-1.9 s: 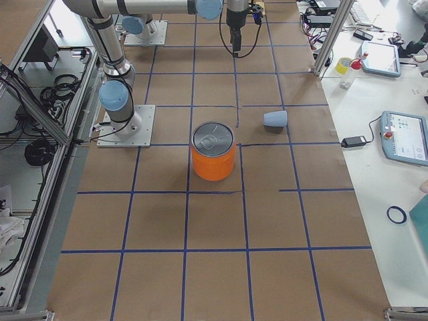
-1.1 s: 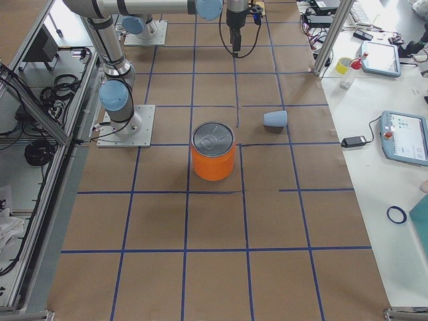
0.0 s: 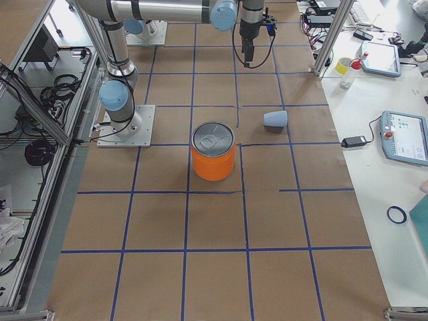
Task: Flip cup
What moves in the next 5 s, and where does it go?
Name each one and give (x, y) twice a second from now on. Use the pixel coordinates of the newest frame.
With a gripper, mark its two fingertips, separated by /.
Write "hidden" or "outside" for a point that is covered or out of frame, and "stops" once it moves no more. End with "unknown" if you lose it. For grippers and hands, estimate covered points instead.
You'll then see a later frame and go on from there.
light blue cup: (276, 119) (276, 119) (276, 119) (276, 119) (276, 119) (276, 119) (277, 119) (277, 117) (274, 108) (267, 89) (259, 78)
robot's right gripper: (245, 55)/(247, 68) (269, 86)/(273, 100) (272, 105)/(277, 119) (273, 112)/(277, 125) (273, 115)/(277, 128) (273, 118)/(276, 128) (275, 122)/(276, 125) (276, 120)/(277, 123) (275, 112)/(277, 115) (267, 92)/(270, 94) (257, 73)/(261, 74)

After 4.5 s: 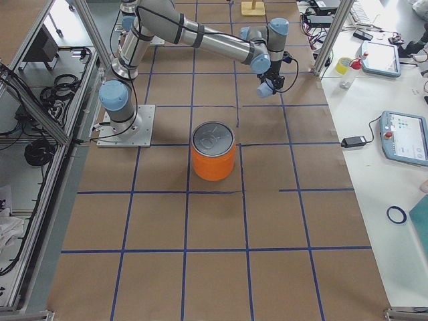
light blue cup: (267, 88) (259, 78) (251, 67) (245, 62) (242, 60) (239, 59) stops
robot's left gripper: outside/(231, 4) outside/(231, 4) outside/(231, 4) outside/(231, 4) outside/(231, 4) outside/(231, 4) outside/(231, 4) outside/(231, 4) outside/(232, 4) outside/(232, 6) (235, 3)/(237, 10)
robot's right gripper: (266, 91)/(269, 93) (256, 72)/(260, 73) (247, 67)/(251, 67) (243, 64)/(247, 64) (239, 65)/(243, 65) (237, 63)/(241, 63) (232, 53)/(247, 54) (242, 50)/(257, 53) (243, 44)/(259, 51) (241, 40)/(251, 52) (244, 47)/(243, 60)

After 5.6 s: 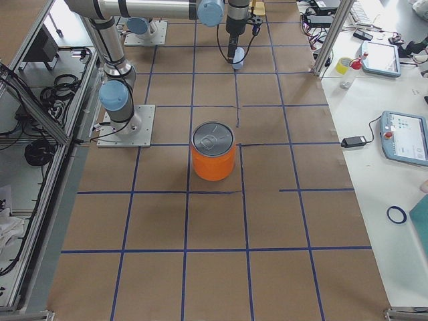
light blue cup: (237, 58) (237, 58) (237, 58) (237, 58) (237, 58) (239, 54) (245, 42) (252, 28) (254, 23) stops
robot's left gripper: (237, 21)/(239, 26) (237, 34)/(238, 36) (239, 46)/(241, 46) (239, 52)/(241, 51) (239, 54)/(241, 53) (241, 51)/(242, 51) (250, 37)/(251, 37) (255, 24)/(255, 25) (261, 22)/(261, 23) (259, 27)/(259, 27) (257, 27)/(257, 28)

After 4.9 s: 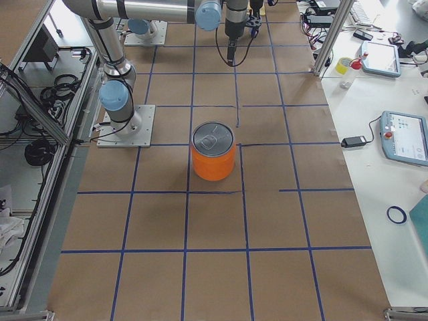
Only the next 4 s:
robot's left gripper: (257, 27)/(257, 28) (258, 19)/(260, 25) (250, 6)/(251, 16) outside/(231, 6) outside/(227, 2) outside/(233, 2) stops
robot's right gripper: (233, 53)/(230, 65) (233, 53)/(230, 65) (233, 52)/(230, 65) (233, 52)/(230, 65) (233, 50)/(231, 63) (235, 43)/(233, 56) (233, 41)/(231, 54) stops

